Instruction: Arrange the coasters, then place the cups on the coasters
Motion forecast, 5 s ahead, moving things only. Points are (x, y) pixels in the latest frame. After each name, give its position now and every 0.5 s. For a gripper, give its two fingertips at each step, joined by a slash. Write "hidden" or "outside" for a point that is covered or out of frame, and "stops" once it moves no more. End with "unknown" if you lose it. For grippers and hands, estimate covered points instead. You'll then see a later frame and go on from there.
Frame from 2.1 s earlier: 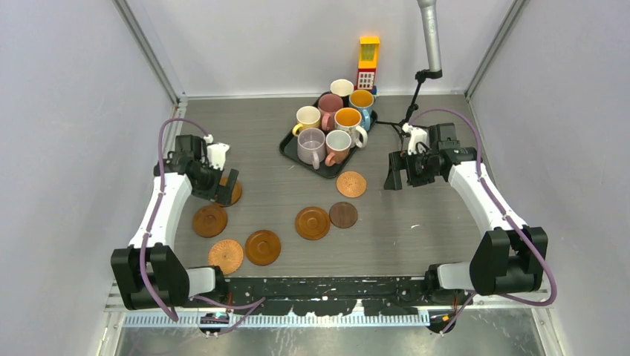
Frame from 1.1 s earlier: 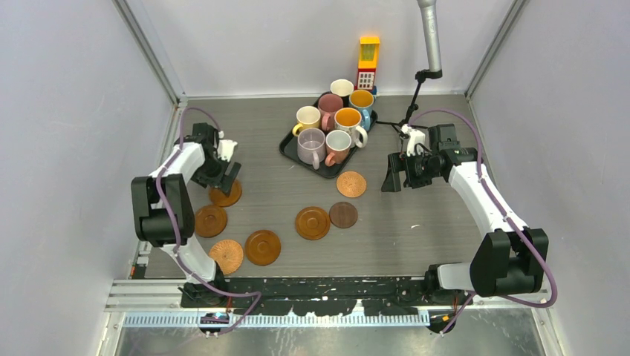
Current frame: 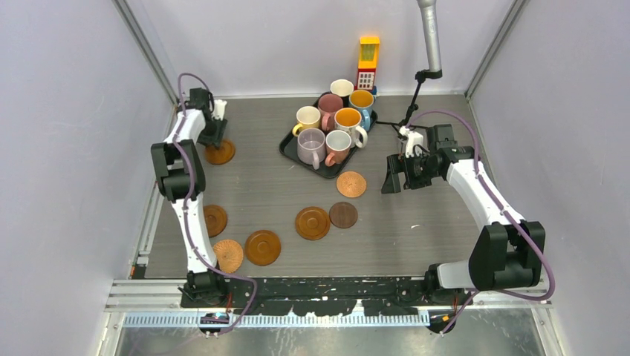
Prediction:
brown wooden coaster: (219, 151) (216, 135) (214, 130) (214, 130) (214, 130) (214, 130) (214, 130) (214, 130) (214, 130) (214, 128) (215, 124)
brown wooden coaster: (209, 220) (209, 220) (209, 220) (209, 220) (209, 220) (209, 220) (208, 219) (207, 202) (208, 174) (210, 154) (210, 152)
robot's left gripper: (208, 146)/(218, 148) (202, 127)/(213, 129) (195, 125)/(214, 127) (166, 132)/(195, 136) (186, 190)/(210, 200) (190, 207)/(210, 217) (190, 211)/(208, 220) (191, 195)/(203, 198) (199, 169)/(208, 170) (198, 149)/(207, 149) (197, 152)/(206, 152)
robot's right gripper: (383, 191)/(403, 187) (384, 192)/(404, 189) (383, 192)/(403, 189) (383, 191)/(402, 186) (384, 199)/(402, 193) (384, 202)/(403, 196) stops

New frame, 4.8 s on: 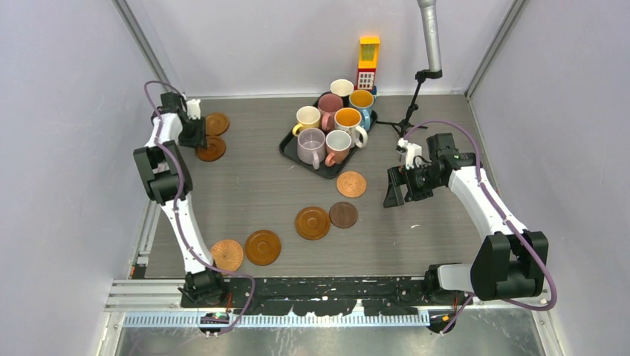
brown wooden coaster: (263, 247) (263, 247) (263, 247) (263, 247) (263, 247) (259, 244) (238, 226) (216, 207) (206, 199) (206, 199) hidden
robot's left gripper: (197, 147)/(206, 147) (196, 157)/(205, 158) (188, 152)/(206, 152) (231, 192)/(245, 207) (254, 218)/(260, 243) (253, 222)/(261, 242) (229, 200)/(238, 207) (194, 195)/(203, 198) (190, 193)/(204, 198) (209, 178)/(226, 191) (224, 222)/(231, 241)

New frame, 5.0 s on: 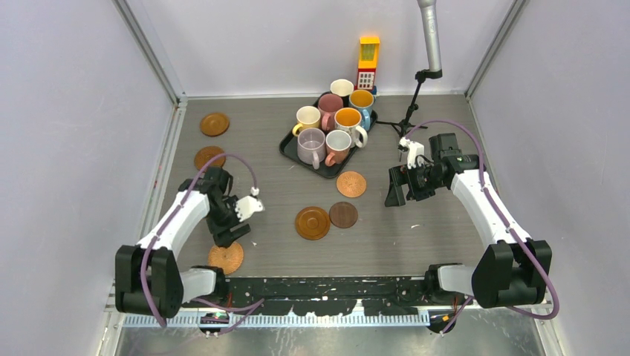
light orange woven coaster: (225, 256) (225, 256) (261, 183) (273, 163) stops
brown wooden coaster: (312, 223) (312, 223) (312, 223) (312, 223) (312, 223) (304, 226) (256, 231) (222, 237) (205, 242) stops
robot's left gripper: (222, 227)/(229, 245) (221, 239)/(226, 255) (252, 174)/(260, 185) (278, 176)/(290, 189) (300, 197)/(310, 215) (297, 207)/(303, 221) (246, 216)/(253, 228) (211, 225)/(220, 234) (193, 231)/(202, 239) (186, 224)/(199, 238) (171, 173)/(195, 189)
robot's right gripper: (386, 204)/(406, 198) (386, 204)/(406, 198) (387, 203)/(407, 197) (387, 203)/(407, 197) (387, 203)/(407, 197) (388, 203)/(408, 197) (388, 203)/(408, 197) (388, 203)/(408, 197) (388, 203)/(408, 197) (389, 202)/(408, 196) (391, 185)/(412, 177)

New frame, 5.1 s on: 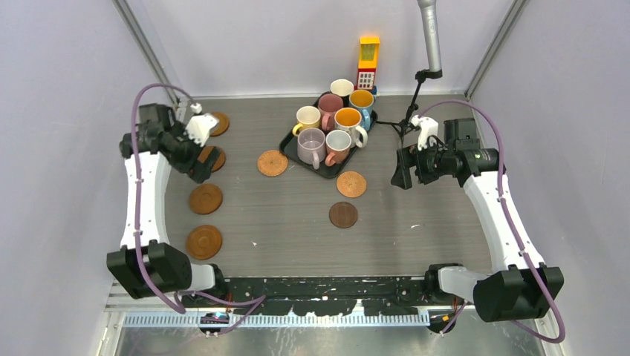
light orange woven coaster: (273, 163) (273, 163) (273, 163) (273, 163) (267, 157) (257, 146) (260, 143) (260, 143) hidden (260, 143) (260, 143)
robot's left gripper: (185, 158)/(210, 175) (212, 137)/(237, 147) (244, 149)/(264, 159) (260, 153)/(274, 160) (256, 154)/(265, 159) (250, 139)/(259, 143) (252, 136)/(263, 141) (250, 125)/(265, 132) (317, 172)/(325, 187) (338, 203)/(343, 219) (325, 202)/(330, 215)
robot's right gripper: (393, 181)/(414, 173) (392, 155)/(415, 148) (392, 148)/(416, 143) (394, 149)/(417, 143) (396, 144)/(420, 137) (399, 144)/(423, 136) (400, 144)/(424, 136) (399, 145)/(423, 136) (417, 151)/(442, 146) stops

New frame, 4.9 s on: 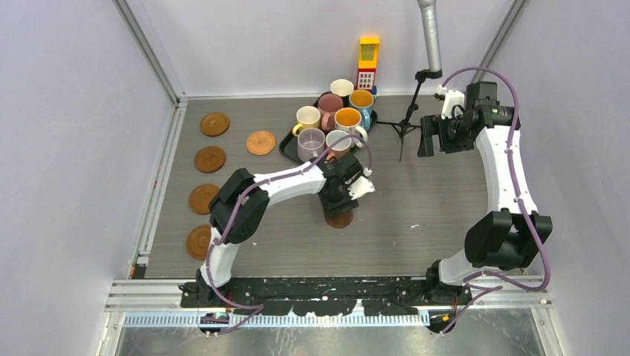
dark walnut coaster: (339, 215) (302, 205) (268, 192) (258, 184) (258, 184) hidden (258, 184) hidden hidden hidden hidden
light orange woven coaster: (351, 184) (351, 184) (351, 184) (351, 184) (351, 184) (351, 184) (351, 184) (335, 198) (289, 216) (255, 225) (247, 227)
robot's left gripper: (328, 203)/(333, 216) (284, 193)/(290, 203) (251, 180)/(259, 188) (242, 172)/(251, 181) (263, 153)/(273, 164) (351, 170)/(357, 182) (357, 178)/(361, 186) (343, 193)/(347, 200) (296, 213)/(299, 220) (254, 222)/(258, 228) (249, 222)/(254, 231)
robot's right gripper: (420, 154)/(445, 150) (418, 155)/(443, 152) (417, 155)/(442, 152) (417, 154)/(442, 151) (417, 154)/(441, 151) (422, 155)/(447, 153) (427, 156)/(452, 155) (427, 157)/(452, 155) (423, 159)/(447, 158) (418, 165)/(441, 165) (416, 165)/(438, 165)

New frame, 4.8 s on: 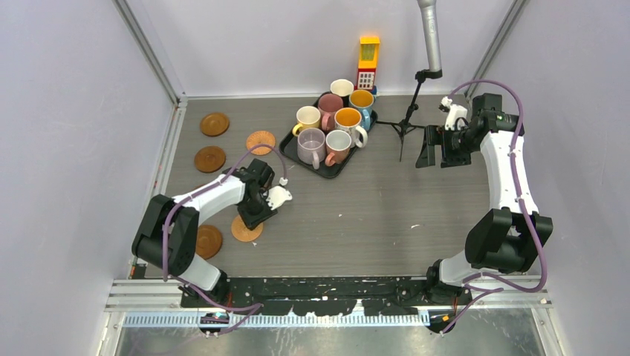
black tray: (328, 136) (328, 136) (328, 136) (328, 136) (328, 136) (328, 136) (329, 143) (325, 161) (318, 182) stops
dark mug with white interior: (342, 91) (342, 91) (342, 91) (342, 91) (342, 91) (341, 92) (338, 99) (330, 114) (314, 133) stops
blue mug with orange interior: (361, 104) (361, 104) (361, 104) (361, 104) (361, 104) (361, 105) (361, 110) (354, 123) (341, 139) stops
dusty pink mug: (330, 108) (330, 108) (330, 108) (330, 108) (330, 108) (330, 109) (330, 117) (324, 134) (313, 155) stops
yellow mug: (307, 120) (307, 120) (307, 120) (307, 120) (307, 120) (307, 121) (309, 131) (305, 152) (295, 176) stops
white mug with orange interior: (348, 124) (348, 124) (348, 124) (348, 124) (348, 124) (349, 124) (352, 131) (349, 147) (341, 165) stops
lilac mug: (311, 146) (311, 146) (311, 146) (311, 146) (311, 146) (312, 146) (316, 156) (316, 178) (310, 200) stops
salmon mug with white interior: (338, 146) (338, 146) (338, 146) hidden (338, 146) (338, 146) (345, 153) (345, 172) (341, 191) stops
robot's left gripper: (250, 222)/(253, 229) (252, 202)/(261, 214) (233, 175)/(248, 181) (225, 178)/(241, 183) (223, 179)/(239, 184) (220, 177)/(237, 182) (220, 173)/(237, 177) (222, 171)/(239, 175) (223, 171)/(240, 174) (225, 172)/(243, 175) (243, 175)/(261, 182)
robot's right gripper: (417, 165)/(440, 165) (398, 163)/(418, 158) (339, 170)/(349, 160) (322, 183)/(329, 174) (318, 178)/(323, 172) (321, 176)/(321, 176) (331, 187)/(331, 187) (335, 208)/(335, 208) (336, 230)/(336, 229) (342, 245)/(341, 229) (339, 232)/(342, 212)

